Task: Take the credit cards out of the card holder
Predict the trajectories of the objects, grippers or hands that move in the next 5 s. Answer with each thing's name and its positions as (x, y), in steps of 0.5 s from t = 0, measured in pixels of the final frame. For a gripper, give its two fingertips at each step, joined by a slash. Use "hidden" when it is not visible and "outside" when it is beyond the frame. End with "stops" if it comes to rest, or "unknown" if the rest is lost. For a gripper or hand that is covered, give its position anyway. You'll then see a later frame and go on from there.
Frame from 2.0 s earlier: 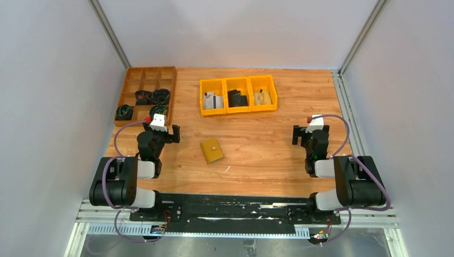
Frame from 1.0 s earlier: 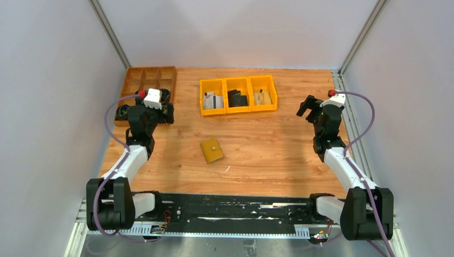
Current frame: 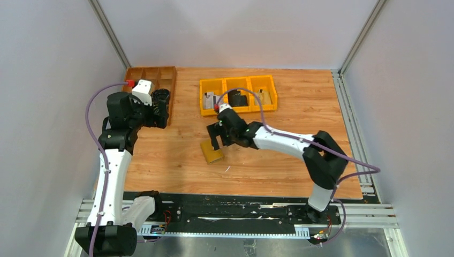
yellow card holder: (212, 150) (212, 150) hidden hidden (194, 117) (189, 118) (184, 121) (182, 124) stops
robot's left gripper: (146, 109)/(168, 114) (146, 112)/(168, 116) (147, 111)/(169, 115) (154, 112)/(174, 111) (170, 118)/(185, 115) (179, 119)/(187, 118) (180, 120)/(182, 119) (177, 120)/(180, 120) stops
robot's right gripper: (212, 143)/(230, 136) (206, 156)/(223, 147) (204, 158)/(219, 150) (206, 151)/(218, 144) (189, 125)/(202, 117) (180, 132)/(193, 122) (181, 129)/(197, 117) (187, 123)/(198, 115) (180, 123)/(188, 116) (183, 120)/(183, 120) (185, 114)/(185, 114)

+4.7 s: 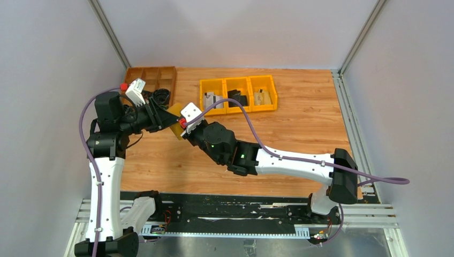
yellow card holder: (179, 121) (180, 122) (182, 123) (180, 121) (180, 120) (182, 121) (204, 144) (208, 149) (206, 149) (204, 149) (202, 148)
robot's left gripper: (176, 118)/(179, 118) (177, 119)/(180, 119) (176, 120)/(179, 120) (177, 118)/(179, 119) (177, 116)/(179, 117) (178, 118)/(180, 119) (180, 127)/(184, 128) (168, 124)/(182, 134) (161, 122)/(177, 135) (160, 123)/(176, 137) (159, 125)/(176, 140)
robot's right gripper: (183, 118)/(183, 118) (193, 107)/(193, 107) (202, 109)/(219, 99) (189, 131)/(198, 120) (188, 116)/(191, 113) (192, 109)/(192, 109) (195, 115)/(195, 115) (201, 128)/(211, 119) (217, 164)/(230, 164) (207, 157)/(217, 161) (207, 155)/(208, 156)

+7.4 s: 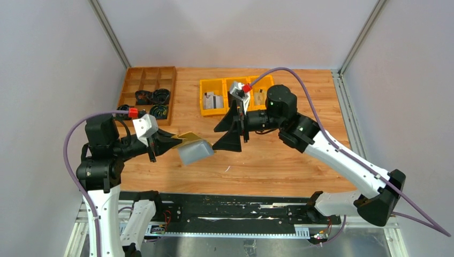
robot's left gripper: (182, 139)/(182, 139) (185, 145)/(185, 145) (182, 138)/(188, 155) (185, 144)/(185, 147) (184, 142)/(184, 142) (183, 137)/(183, 137) stops
robot's right gripper: (212, 147)/(213, 131) (195, 154)/(193, 140) (189, 142)/(189, 142) (191, 144)/(191, 144) (199, 155)/(196, 148) (212, 165)/(207, 153) (204, 163)/(203, 151) (200, 150)/(203, 137) (207, 163)/(208, 145) (203, 148)/(207, 132) (198, 149)/(200, 132)

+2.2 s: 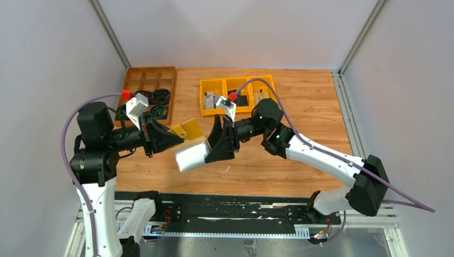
yellow card holder: (190, 145) (190, 144) (190, 143) (191, 142) (191, 141) (191, 140) (191, 139) (191, 138) stops
robot's right gripper: (205, 161)/(201, 153) (209, 164)/(206, 152) (203, 158)/(203, 147) (203, 154)/(204, 138) (206, 156)/(208, 138) (202, 146)/(206, 130) (199, 156)/(199, 138) (198, 152)/(198, 135) (199, 154)/(200, 136) (198, 144)/(201, 131) (194, 139)/(197, 123)

